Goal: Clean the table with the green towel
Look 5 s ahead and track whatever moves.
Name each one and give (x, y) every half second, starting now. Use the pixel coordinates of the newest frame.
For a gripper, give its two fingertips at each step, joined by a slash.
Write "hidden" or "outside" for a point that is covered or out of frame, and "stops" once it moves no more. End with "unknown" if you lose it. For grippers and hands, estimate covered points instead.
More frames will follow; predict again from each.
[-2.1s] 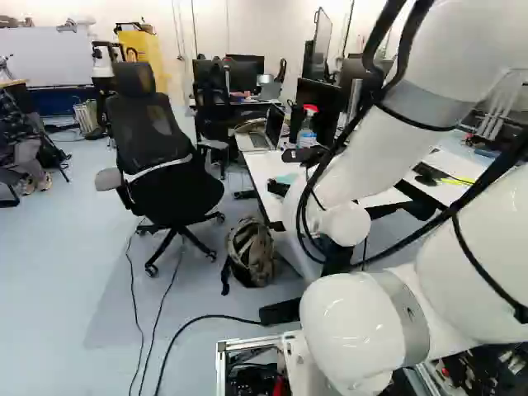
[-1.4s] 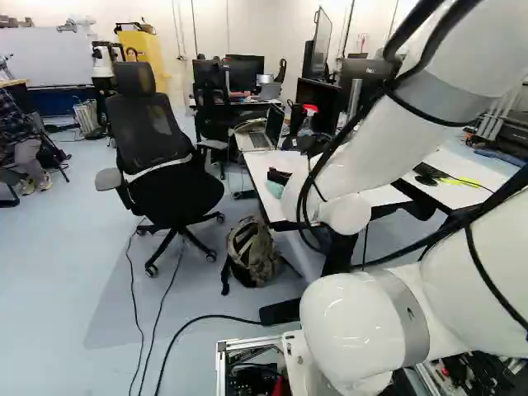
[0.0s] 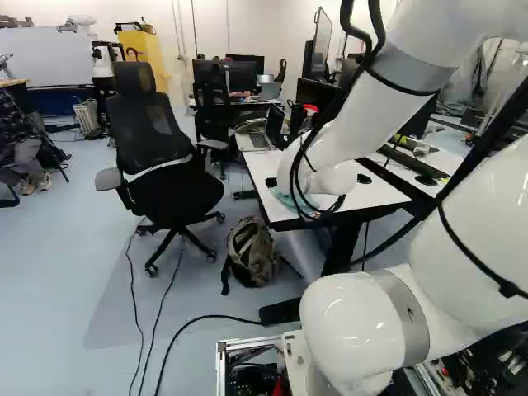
green towel: (292, 191) (292, 191) (292, 191) (292, 191) (292, 190) (293, 179) (299, 166) (306, 160) (311, 156) stops
robot's right gripper: (270, 183)/(304, 181) (270, 189)/(304, 187) (270, 190)/(304, 188) (279, 190)/(292, 189) (283, 189)/(289, 189) (284, 176)/(290, 176) (291, 162)/(297, 162) (302, 158)/(307, 158) (304, 152)/(310, 152) (309, 149)/(314, 150) (308, 148)/(313, 149)

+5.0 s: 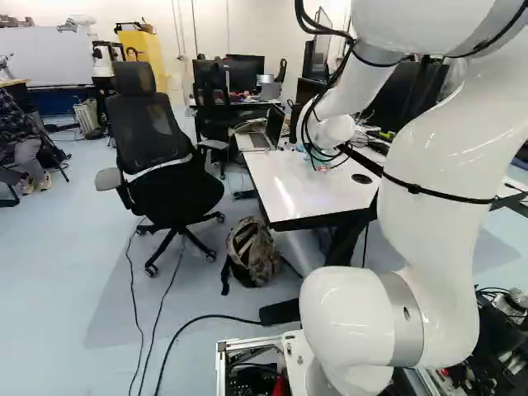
green towel: (314, 153) (315, 159) (317, 165) (320, 170) (322, 171) (322, 172) (322, 174) (322, 173) (322, 171) (324, 170) (329, 172)
robot's right gripper: (308, 148)/(313, 149) (310, 152)/(315, 153) (312, 158)/(317, 158) (314, 163)/(319, 164) (316, 163)/(321, 164) (316, 165)/(321, 166) (316, 168)/(321, 169) (316, 172)/(321, 172) (316, 170)/(321, 171) (318, 165)/(323, 166) (327, 164)/(332, 165)

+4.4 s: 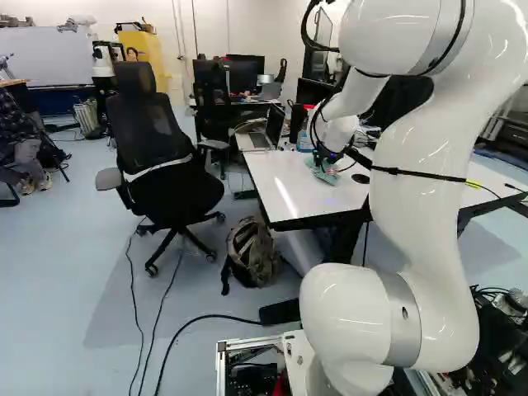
green towel: (323, 170) (328, 172) (333, 173) (338, 175) (329, 172) (325, 169) (328, 165) (337, 168) (334, 172) (330, 169) (325, 166)
robot's right gripper: (317, 166)/(322, 167) (325, 164)/(330, 165) (334, 166)/(339, 167) (333, 171)/(338, 171) (321, 169)/(327, 169) (318, 164)/(323, 164) (324, 162)/(329, 162) (332, 165)/(337, 166) (329, 168)/(334, 169) (326, 166)/(331, 167) (320, 160)/(326, 160)

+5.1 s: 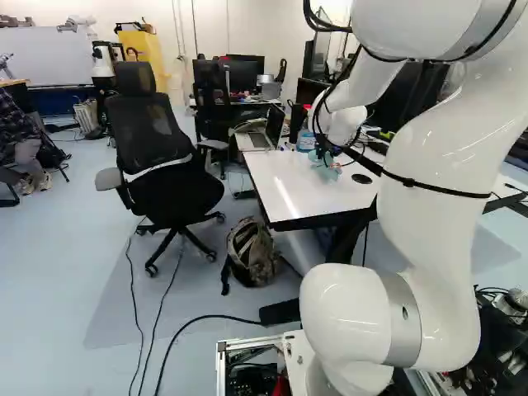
robot's right gripper: (319, 158)/(324, 159) (311, 153)/(317, 154) (316, 158)/(322, 158) (317, 158)/(323, 159) (318, 153)/(323, 154) (318, 151)/(323, 152) (320, 157)/(325, 157) (319, 162)/(324, 162) (319, 164)/(324, 164) (318, 169)/(324, 169) (318, 171)/(323, 171)

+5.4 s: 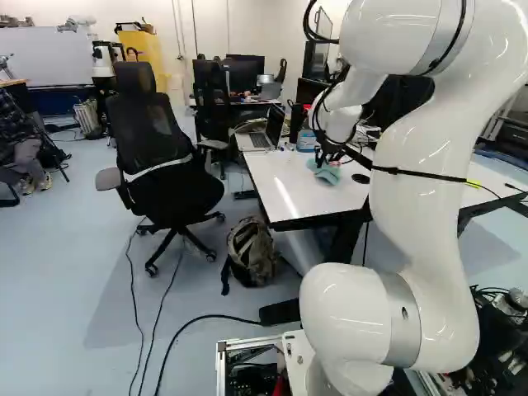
green towel: (323, 170) (325, 166) (333, 166) (340, 168) (339, 171) (332, 170) (327, 167) (327, 165) (334, 165) (338, 168) (336, 170)
robot's right gripper: (318, 169)/(323, 170) (319, 164)/(324, 165) (328, 163)/(333, 164) (336, 166)/(341, 167) (333, 170)/(338, 171) (322, 169)/(327, 170) (318, 165)/(323, 165) (321, 161)/(325, 162) (330, 162)/(335, 162) (334, 166)/(339, 167) (329, 169)/(334, 170)

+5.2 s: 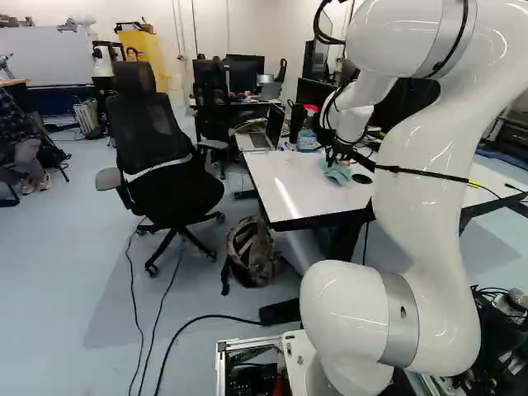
green towel: (335, 171) (335, 167) (336, 167) (336, 167) (332, 165) (323, 161) (314, 157) (302, 154) (292, 150) (288, 149) (287, 152)
robot's right gripper: (329, 168)/(334, 169) (330, 162)/(336, 163) (331, 160)/(336, 161) (330, 162)/(336, 163) (329, 161)/(335, 162) (321, 156)/(327, 156) (309, 152)/(314, 153) (297, 149)/(302, 150) (286, 147)/(291, 147) stops

